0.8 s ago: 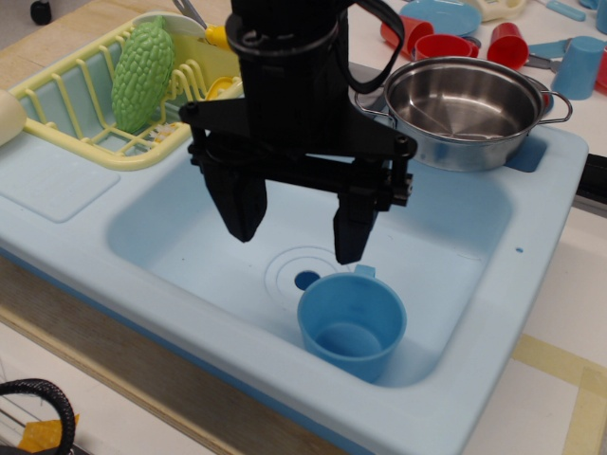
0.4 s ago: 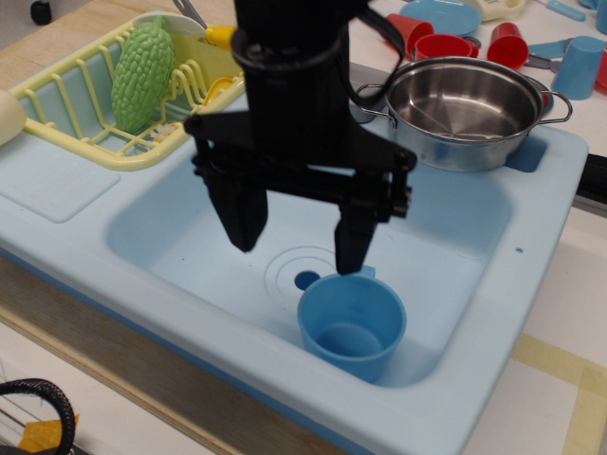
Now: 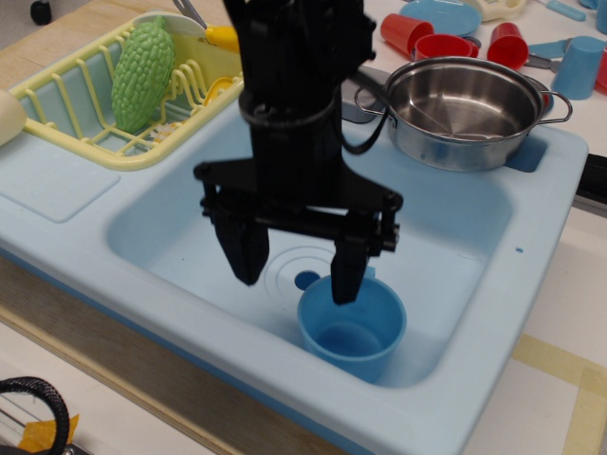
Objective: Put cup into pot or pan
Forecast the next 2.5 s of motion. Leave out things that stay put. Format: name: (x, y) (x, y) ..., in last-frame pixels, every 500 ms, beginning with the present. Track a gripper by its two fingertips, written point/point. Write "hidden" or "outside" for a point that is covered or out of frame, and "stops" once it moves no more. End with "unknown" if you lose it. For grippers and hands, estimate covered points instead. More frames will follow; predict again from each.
blue plastic cup: (352, 325) (355, 307) (357, 289) (370, 254) (424, 152) (467, 70)
black robot gripper: (249, 282)/(342, 301) (270, 288)/(339, 296) (291, 294)/(336, 291) (317, 279)/(344, 266) (366, 180)/(397, 163) (406, 100)/(440, 80)

